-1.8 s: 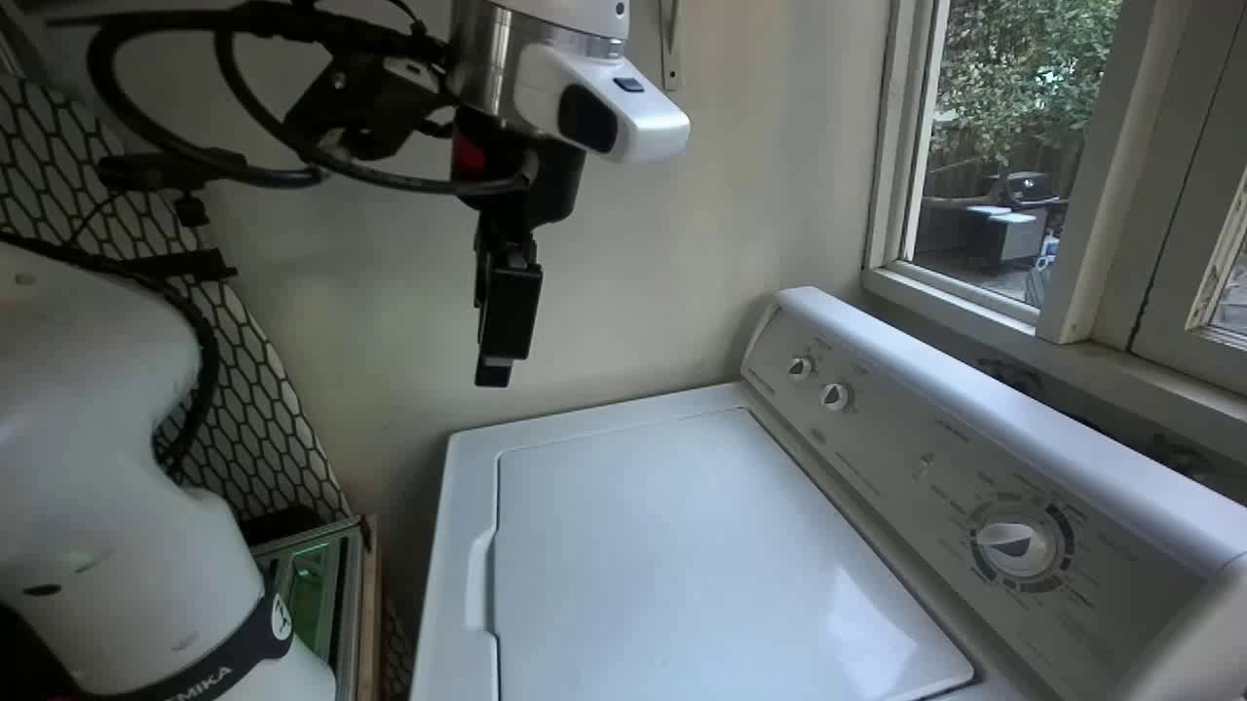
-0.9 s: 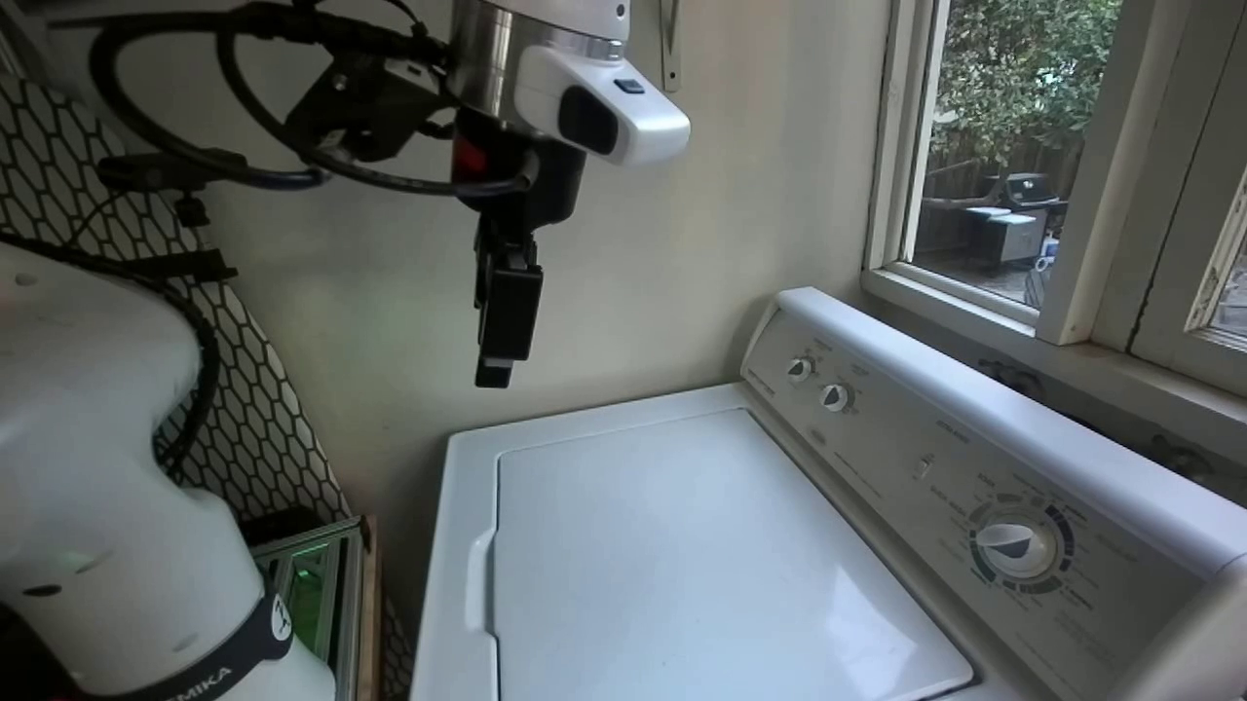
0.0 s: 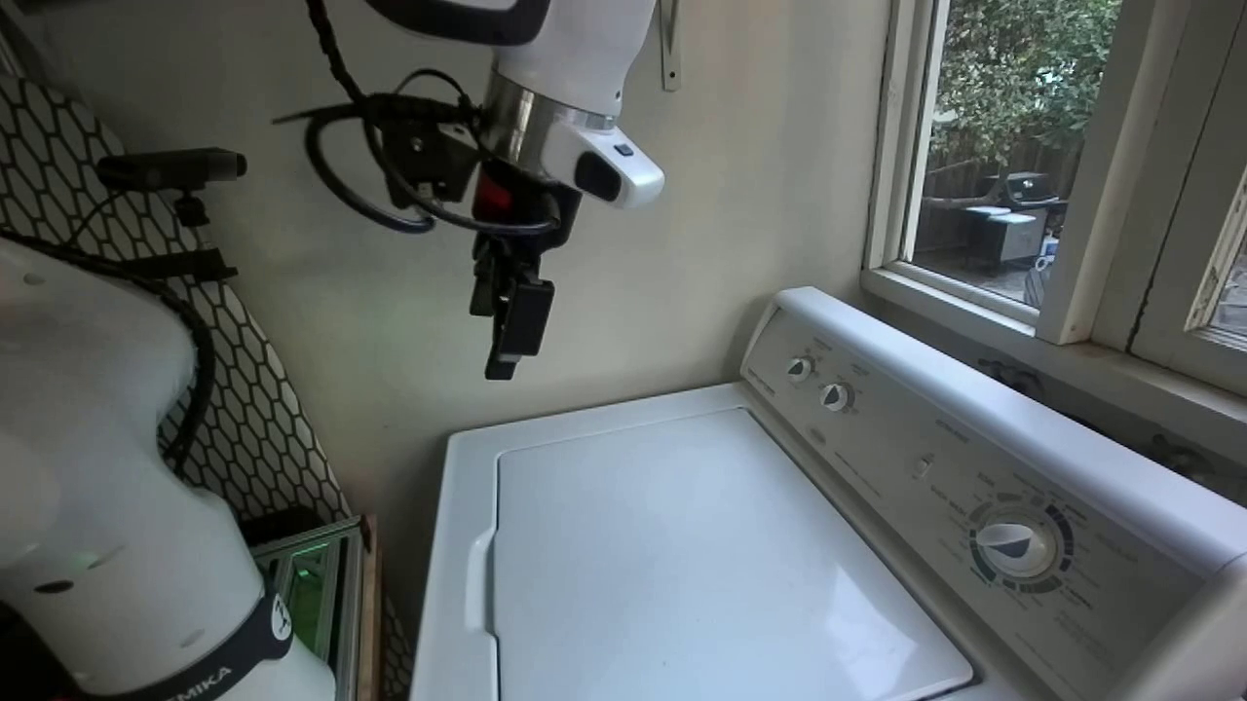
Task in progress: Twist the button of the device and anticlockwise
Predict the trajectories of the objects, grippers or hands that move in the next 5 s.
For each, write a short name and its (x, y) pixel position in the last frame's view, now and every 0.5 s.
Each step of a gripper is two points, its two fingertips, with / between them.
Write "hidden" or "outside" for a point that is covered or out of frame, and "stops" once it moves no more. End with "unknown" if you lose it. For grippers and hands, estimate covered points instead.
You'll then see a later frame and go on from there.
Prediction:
gripper: (499, 379)/(482, 320) (561, 378)/(534, 334) (635, 364)/(610, 326) (635, 362)/(610, 325) (668, 372)/(645, 335) (725, 380)/(706, 345) (773, 369)/(756, 334) (779, 370)/(761, 336) (782, 366)/(761, 333) (790, 373)/(767, 340) (793, 374)/(773, 346)

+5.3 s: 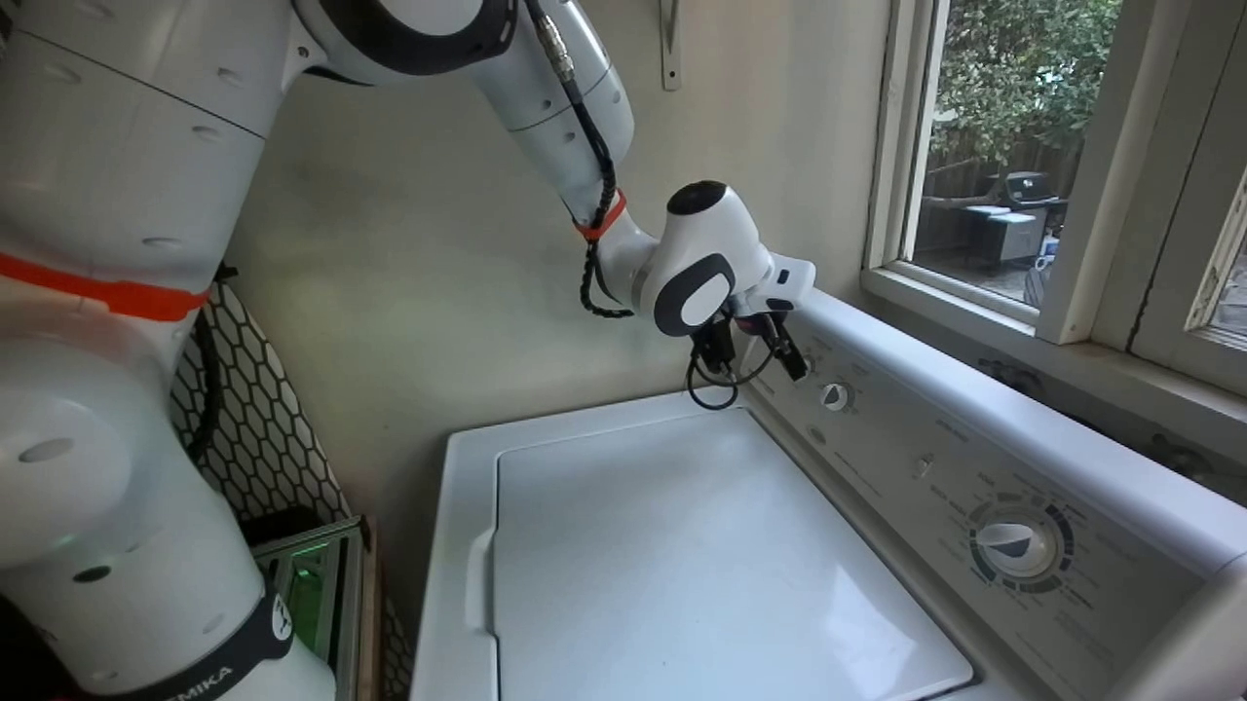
gripper: (799, 375)/(778, 346) (795, 370)/(781, 351) (804, 372)/(788, 352) (801, 366)/(796, 361) (800, 366)/(795, 361) (800, 363)/(793, 361) (799, 362)/(792, 361) (798, 360)/(791, 362) (797, 360)/(789, 362) (795, 348)/(779, 354) (813, 311)/(769, 329)

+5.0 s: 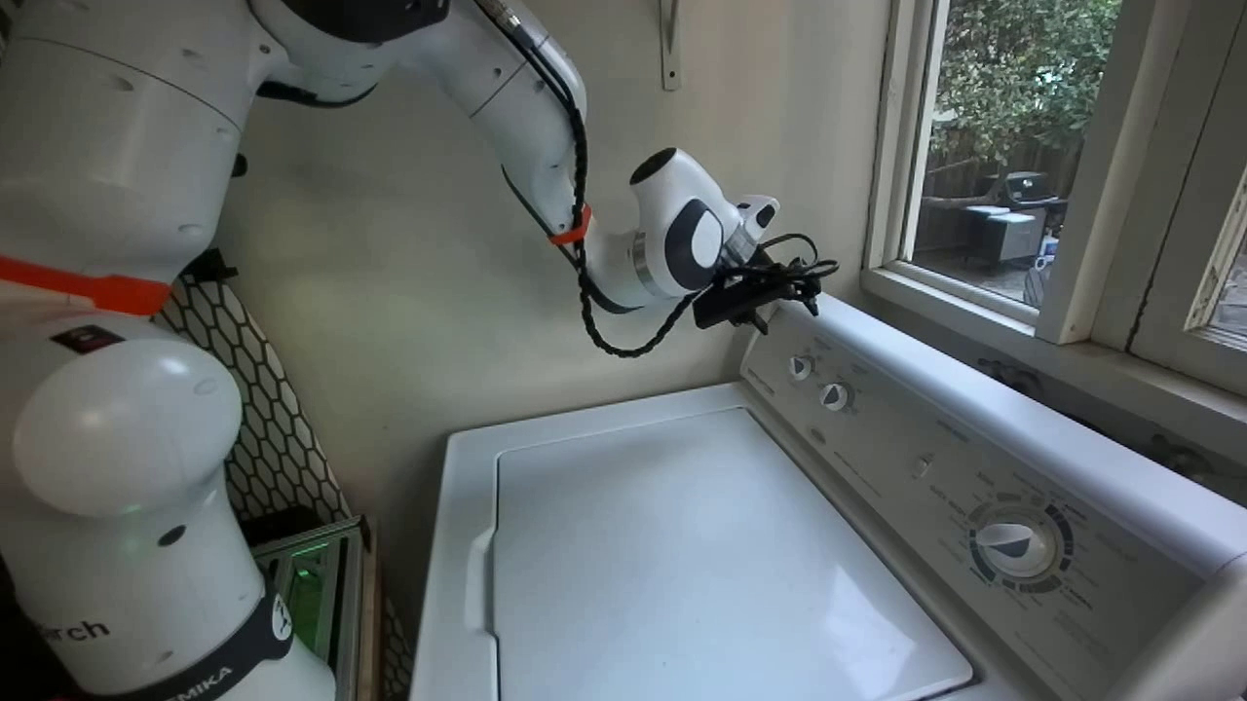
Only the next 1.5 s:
gripper: (813, 311)/(769, 329) (846, 326)/(788, 339) (869, 356)/(808, 364) unknown

